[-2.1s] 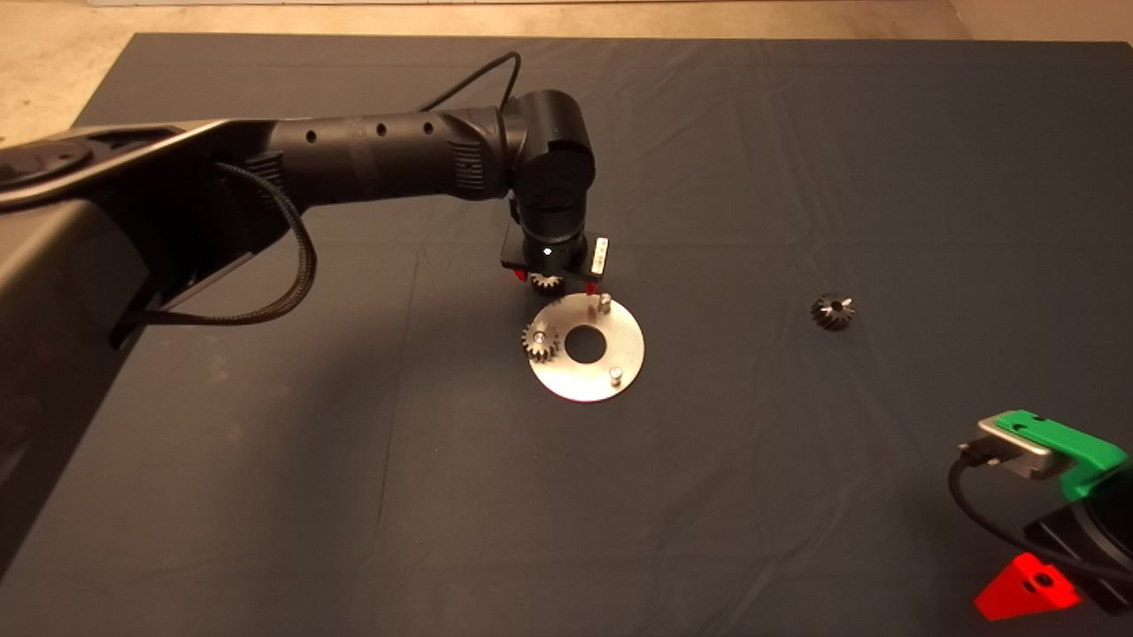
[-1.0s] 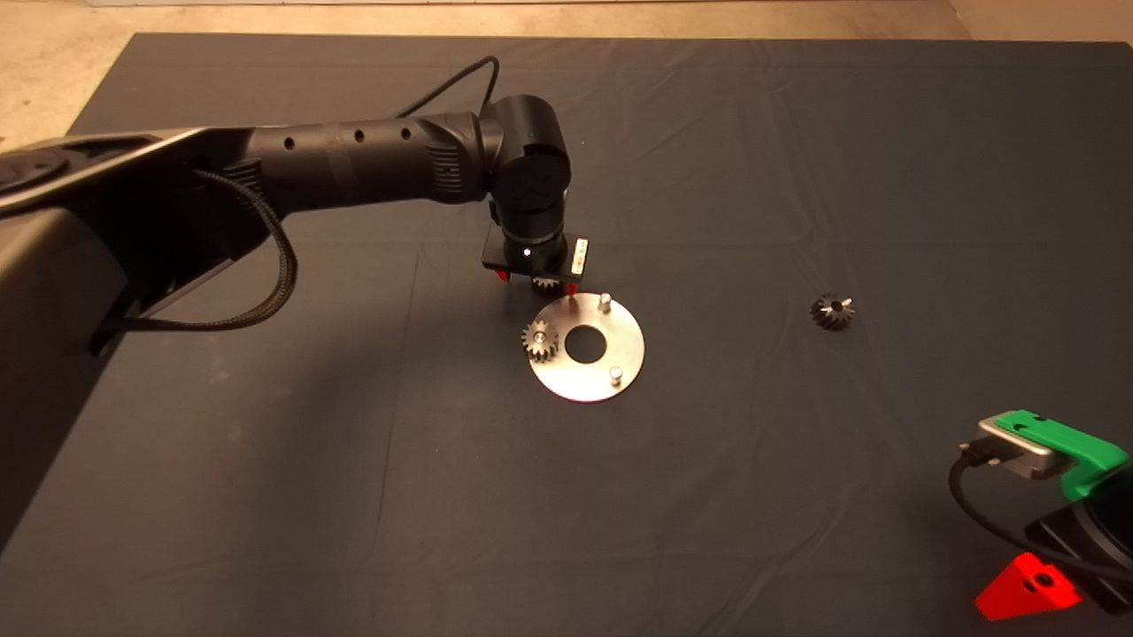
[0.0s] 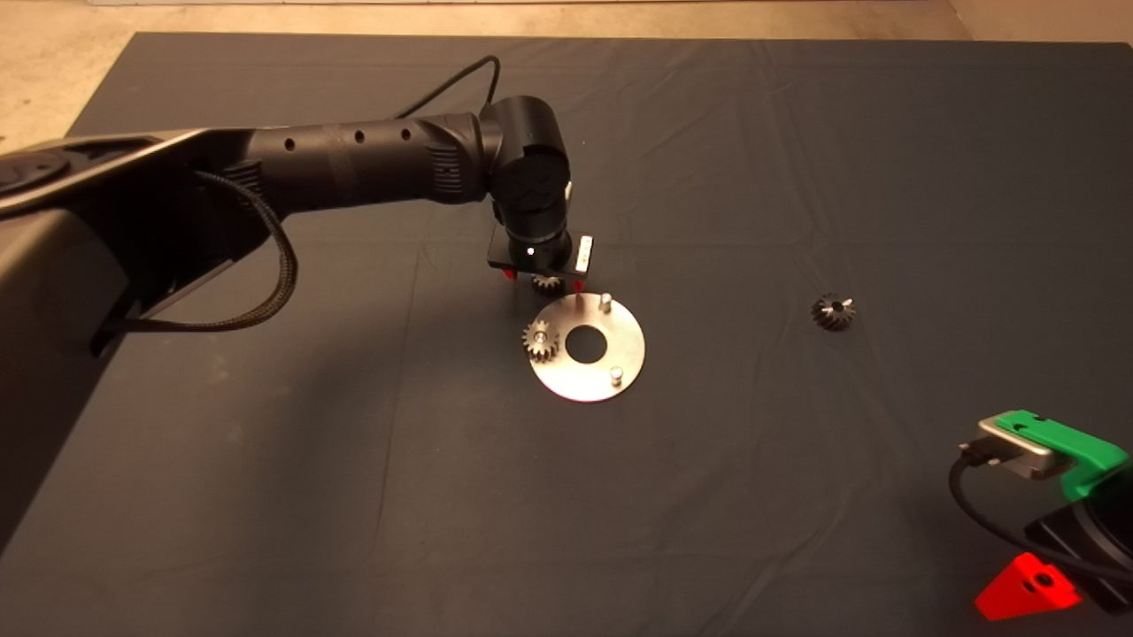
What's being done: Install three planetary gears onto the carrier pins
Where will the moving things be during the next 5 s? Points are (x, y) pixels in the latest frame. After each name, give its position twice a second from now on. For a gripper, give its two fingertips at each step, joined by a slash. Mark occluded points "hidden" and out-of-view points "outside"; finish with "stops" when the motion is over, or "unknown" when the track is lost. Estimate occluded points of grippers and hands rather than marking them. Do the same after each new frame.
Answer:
small steel gear: (547, 276) (547, 276) (547, 276) (547, 276) (547, 276) (547, 276) (547, 276) (548, 253) (556, 215) (585, 257) (594, 266)
robot's left gripper: (524, 281)/(575, 286) (531, 279)/(580, 283) (532, 280)/(573, 284) (534, 285)/(569, 288) (536, 284)/(566, 287) (537, 283)/(564, 286) (539, 284)/(563, 286) (539, 277)/(561, 279) (545, 216)/(570, 218) (575, 264)/(602, 265) (596, 257)/(622, 258)

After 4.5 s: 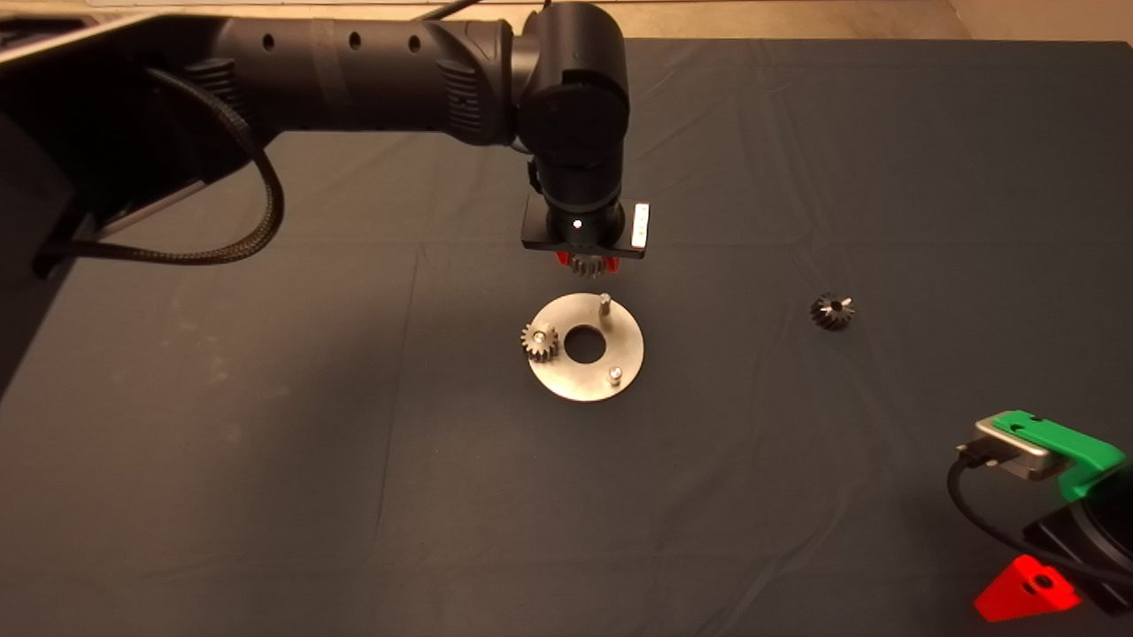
small steel gear: (588, 258) (594, 266) (598, 271) (595, 269) (589, 268) (590, 274) (592, 271) (598, 275) (600, 285) stops
robot's left gripper: (576, 263)/(603, 264) (597, 260)/(623, 260) (591, 273)/(617, 274) (583, 270)/(609, 270) (581, 282)/(606, 282) (580, 281)/(604, 281) (583, 277)/(607, 279) (594, 282)/(618, 285) (595, 292)/(618, 296) stops

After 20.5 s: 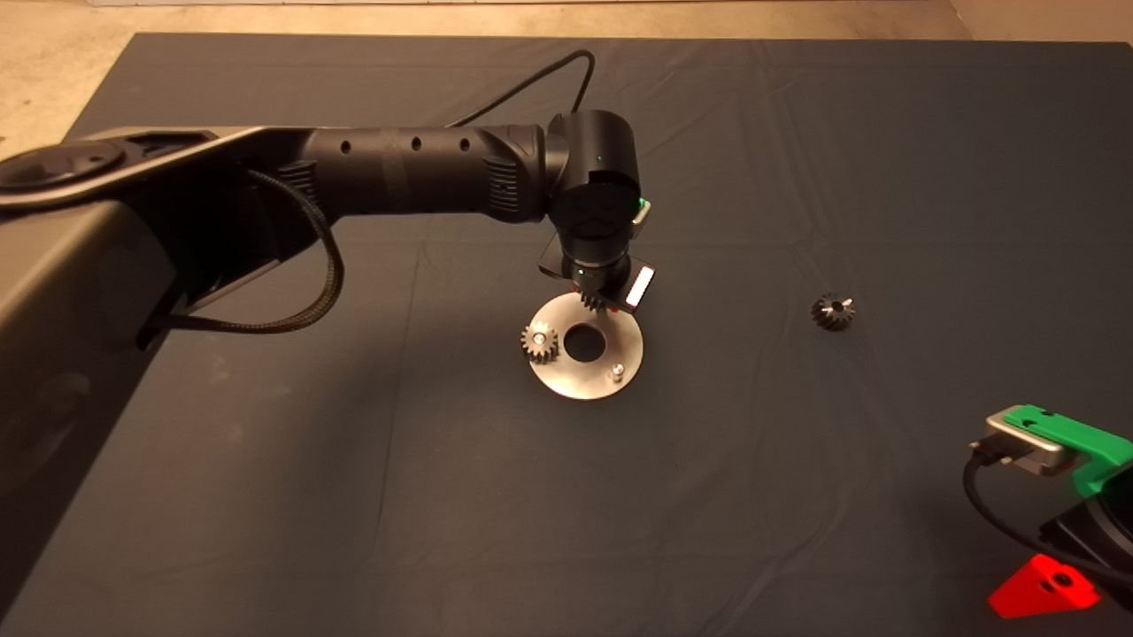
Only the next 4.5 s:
robot's left gripper: (590, 297)/(611, 305) (594, 296)/(615, 304) (580, 287)/(600, 295) (579, 286)/(601, 295) (579, 259)/(608, 268) (528, 191)/(571, 201) (347, 317)/(410, 329) (242, 477)/(333, 484) (225, 508)/(321, 511) (222, 516)/(319, 518)
robot's right gripper: (1007, 608)/(1085, 562) (1007, 608)/(1085, 562) (1008, 608)/(1085, 562) (1008, 608)/(1085, 562) (1008, 608)/(1085, 562) (1008, 607)/(1083, 559) (983, 501)/(1031, 453) (928, 410)/(967, 361) (899, 361)/(944, 313) (880, 330)/(930, 286)

